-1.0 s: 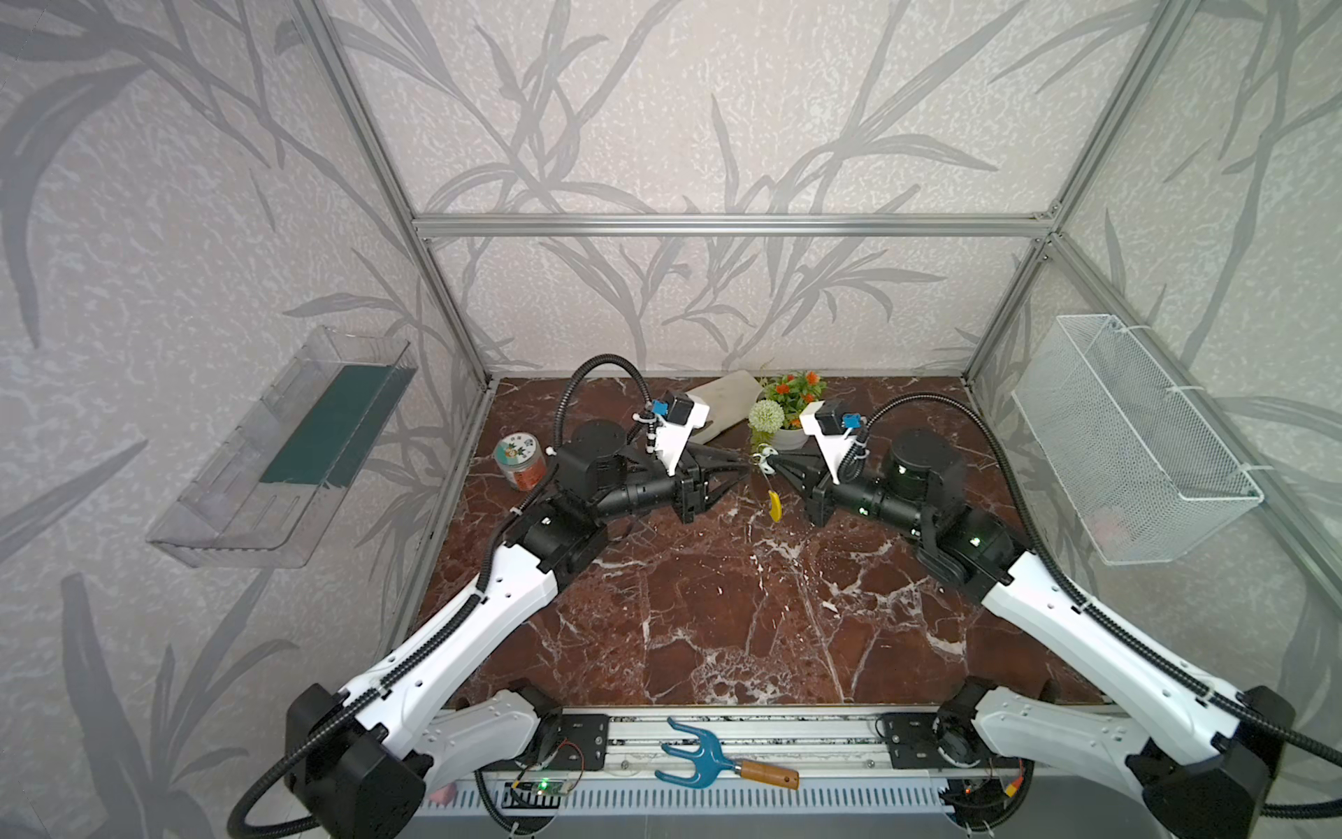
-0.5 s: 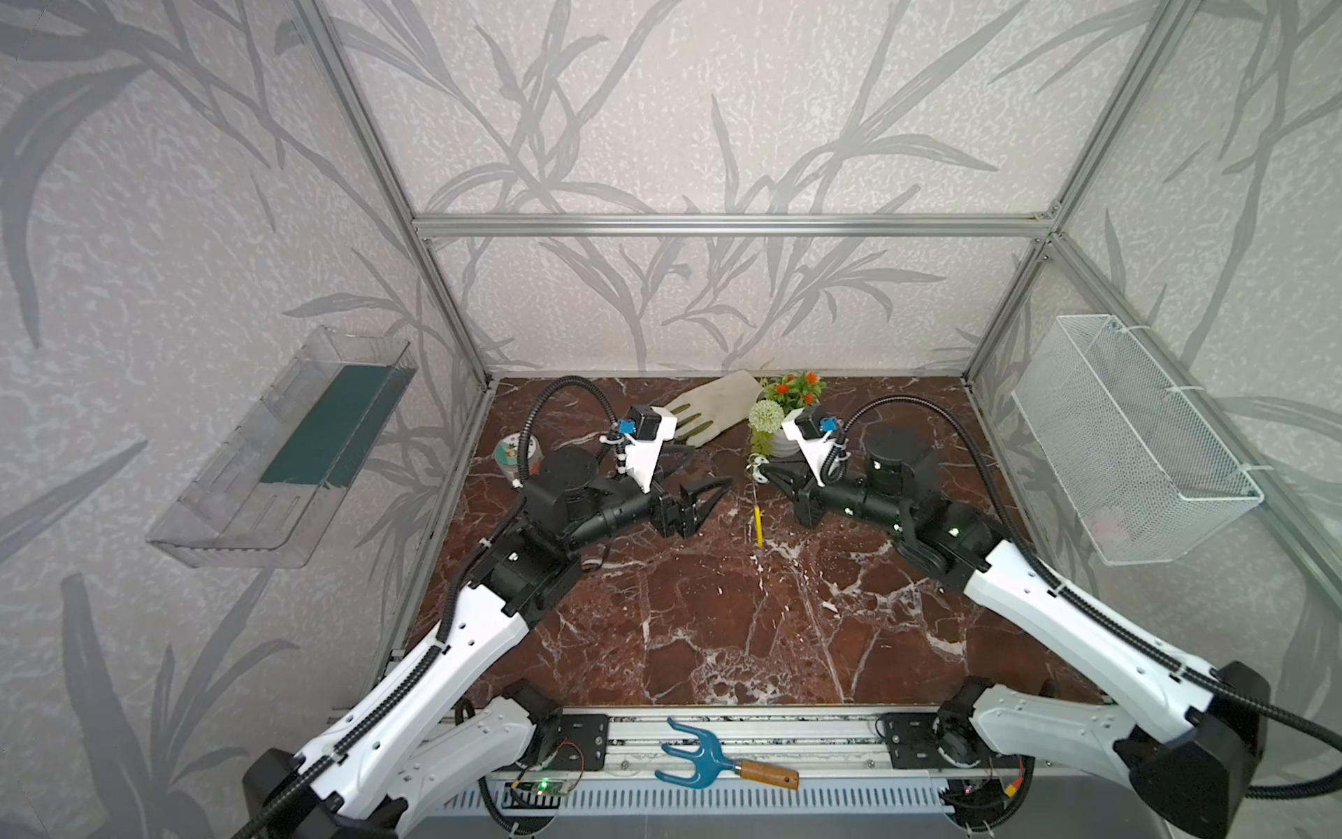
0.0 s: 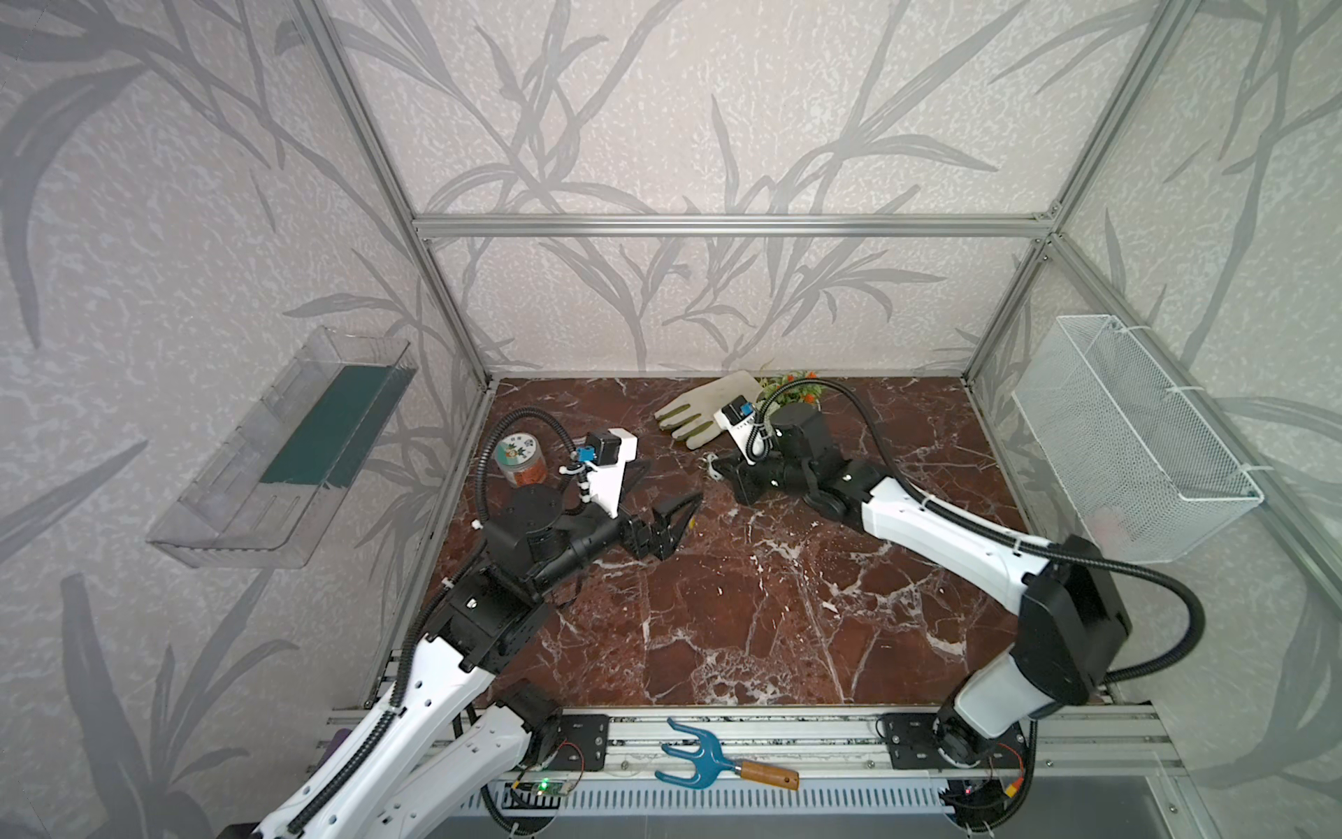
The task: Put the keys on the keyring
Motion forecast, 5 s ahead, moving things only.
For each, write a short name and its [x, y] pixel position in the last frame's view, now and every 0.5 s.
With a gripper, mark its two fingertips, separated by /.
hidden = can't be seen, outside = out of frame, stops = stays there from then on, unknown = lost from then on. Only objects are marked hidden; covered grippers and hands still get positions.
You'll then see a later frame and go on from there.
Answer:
large metal keyring with yellow grip: [700, 491] [662, 480] [662, 496] [681, 513] [700, 535] [709, 545] stops
small key with pale tag: [715, 470] [682, 461] [695, 493] [721, 526] [749, 560] [759, 575] stops
robot's left gripper: [654, 462]/[699, 494] [606, 481]/[657, 511] [608, 483]/[660, 511] [615, 480]/[668, 508] [624, 477]/[675, 505] [630, 476]/[680, 505] [612, 471]/[667, 491] [554, 491]/[614, 487] [504, 513]/[559, 497] [520, 491]/[570, 482] [517, 495]/[568, 483]
robot's right gripper: [714, 462]/[714, 462] [673, 452]/[673, 452] [694, 488]/[694, 488] [720, 522]/[720, 522] [744, 555]/[745, 555] [757, 576]/[763, 571] [780, 569]/[795, 558] [816, 537]/[865, 518] [875, 502]/[930, 502] [883, 488]/[935, 492] [867, 490]/[917, 488]

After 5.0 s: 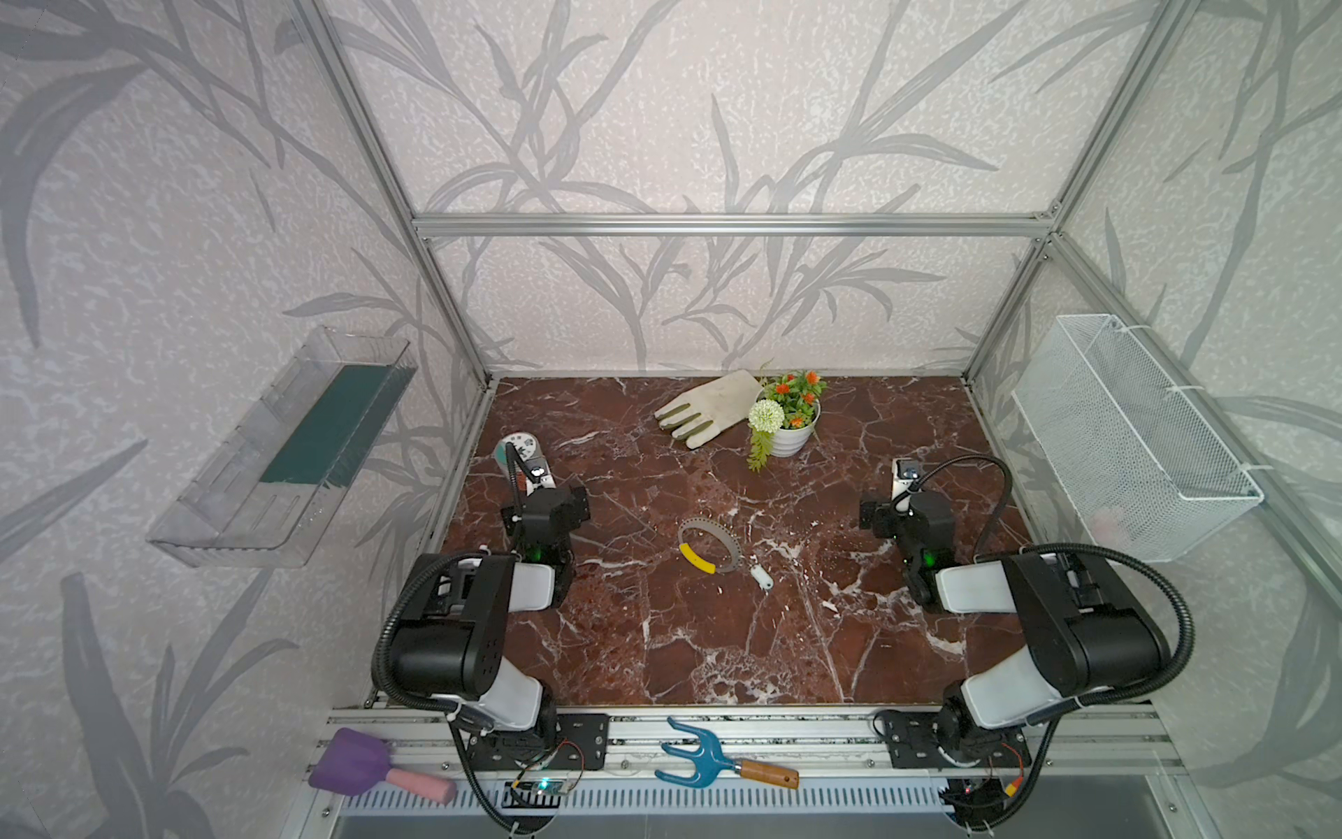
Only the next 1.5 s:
robot's right gripper: [867, 490]/[917, 488] [867, 488]/[917, 486] [847, 510]/[892, 497] [860, 481]/[908, 476]

